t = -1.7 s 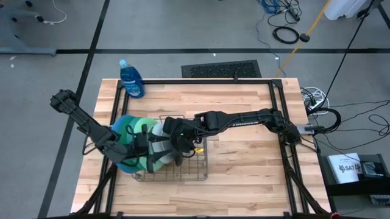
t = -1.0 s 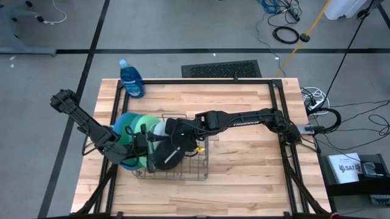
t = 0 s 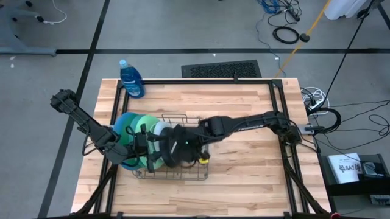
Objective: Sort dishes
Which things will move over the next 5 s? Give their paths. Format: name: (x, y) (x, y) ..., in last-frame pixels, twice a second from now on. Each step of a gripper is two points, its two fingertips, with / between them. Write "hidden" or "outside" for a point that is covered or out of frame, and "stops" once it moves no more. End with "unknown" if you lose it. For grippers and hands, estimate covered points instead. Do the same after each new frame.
blue plate: (128, 141) (128, 138) (128, 136) stops
dark green plate: (135, 142) (135, 139) (135, 136) stops
teal plate: (142, 141) (142, 138) (142, 136) stops
large mint green plate: (150, 142) (150, 140) (150, 137) stops
robot's left gripper: (169, 138)/(171, 149) (165, 140)/(167, 152) (162, 142)/(164, 155) (162, 142)/(164, 155) (162, 141)/(164, 153) (159, 145)/(159, 145) (145, 126)/(145, 126) (133, 118)/(133, 118) (135, 121)/(135, 121) (133, 125)/(133, 125) (132, 124)/(132, 124)
robot's right gripper: (183, 153)/(179, 149) (173, 179)/(169, 176) (169, 167)/(165, 163) (171, 169)/(167, 165) (180, 164)/(175, 158) (185, 145)/(185, 145) (226, 126)/(226, 126) (249, 121)/(249, 121) (249, 125)/(249, 125) (248, 120)/(248, 119) (222, 138)/(222, 134)

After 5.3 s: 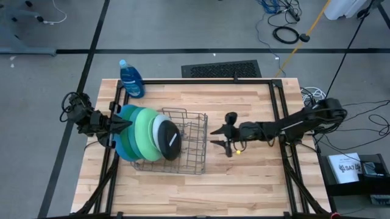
black plate: (169, 141) (168, 140) (168, 140) (174, 140) (183, 140) (194, 139) stops
wire dish rack: (169, 141) (168, 141) (168, 141) (173, 141) (183, 140) (194, 139) stops
blue plate: (128, 133) (127, 133) (127, 133) (133, 133) (142, 133) (154, 134) stops
dark green plate: (135, 134) (133, 134) (133, 134) (140, 134) (149, 134) (161, 134) stops
teal plate: (142, 133) (140, 133) (140, 133) (147, 133) (157, 133) (169, 133) stops
large mint green plate: (150, 134) (148, 134) (148, 134) (154, 134) (164, 134) (176, 134) stops
small mint green plate: (159, 135) (157, 135) (157, 135) (163, 135) (173, 134) (184, 134) stops
small pale blue plate: (163, 134) (161, 134) (161, 134) (168, 134) (177, 134) (188, 134) stops
robot's left gripper: (132, 124)/(132, 124) (133, 123)/(133, 123) (133, 123)/(133, 123) (133, 123)/(133, 123) (133, 124)/(133, 124) (135, 127)/(135, 127) (139, 132)/(139, 132) (140, 126)/(140, 126) (143, 125)/(143, 125) (148, 133)/(148, 133) (149, 133)/(149, 133)
robot's right gripper: (210, 141)/(210, 134) (204, 136)/(204, 132) (200, 137)/(200, 132) (199, 135)/(199, 135) (213, 135)/(213, 134) (226, 133)/(226, 132) (228, 136)/(228, 128) (235, 131)/(234, 123) (236, 129)/(236, 121) (233, 129)/(232, 120) (234, 128)/(234, 128)

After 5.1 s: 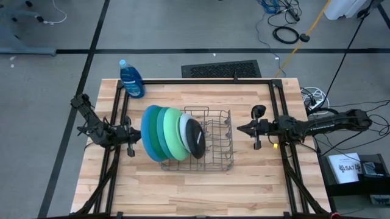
robot's right gripper: (236, 128)/(236, 128) (239, 133)/(239, 133) (242, 131)/(242, 131) (246, 131)/(246, 131) stops

